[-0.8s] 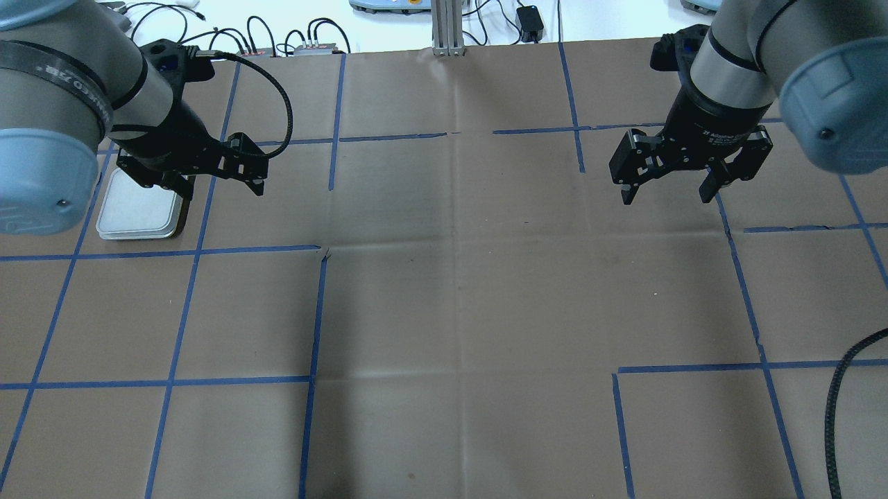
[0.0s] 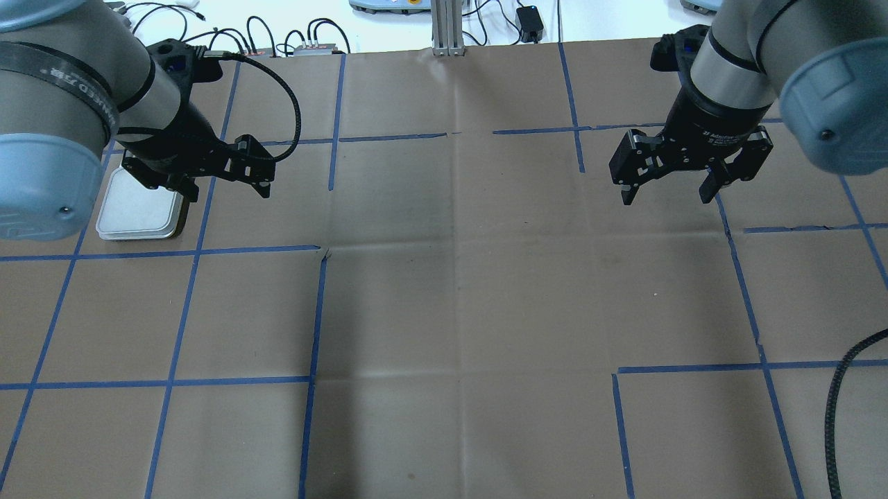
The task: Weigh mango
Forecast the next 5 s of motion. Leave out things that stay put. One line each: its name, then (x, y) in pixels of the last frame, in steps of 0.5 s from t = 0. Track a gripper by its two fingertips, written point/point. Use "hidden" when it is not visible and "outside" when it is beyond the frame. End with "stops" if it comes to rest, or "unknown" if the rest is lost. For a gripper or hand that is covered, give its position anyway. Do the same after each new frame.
red-yellow mango: hidden hidden (33, 186) (33, 186) (33, 186) (33, 186) (31, 181) (54, 173) (103, 176) (135, 189) (136, 191)
robot's left gripper: (199, 196)/(264, 192) (188, 190)/(252, 185) (70, 174)/(131, 168) outside/(50, 146) outside/(40, 162) (8, 184)/(51, 177) (21, 187)/(51, 183) (45, 171)/(75, 168) (97, 174)/(127, 174) (125, 190)/(155, 191) (118, 189)/(159, 189)

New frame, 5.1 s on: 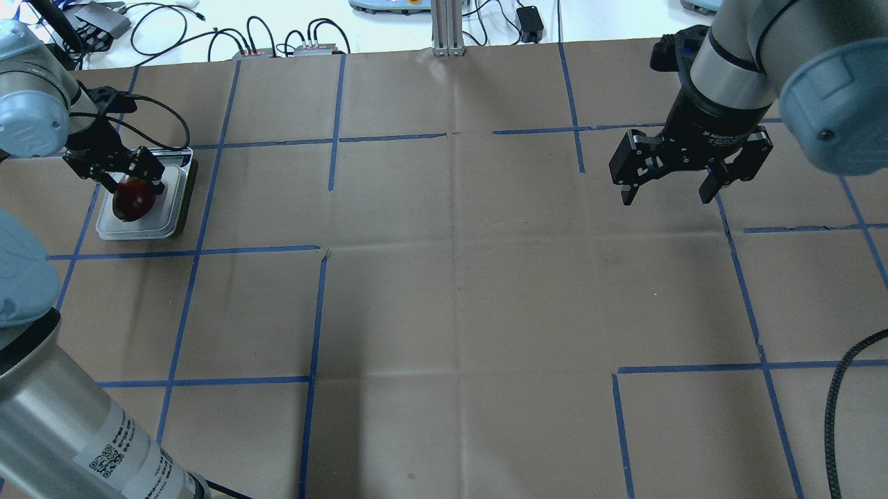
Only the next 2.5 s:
robot's left gripper: (116, 187)/(158, 188) (88, 163)/(138, 163) (132, 165)/(195, 163) (199, 207)/(263, 198) (210, 220)/(275, 215) (212, 222)/(279, 220)

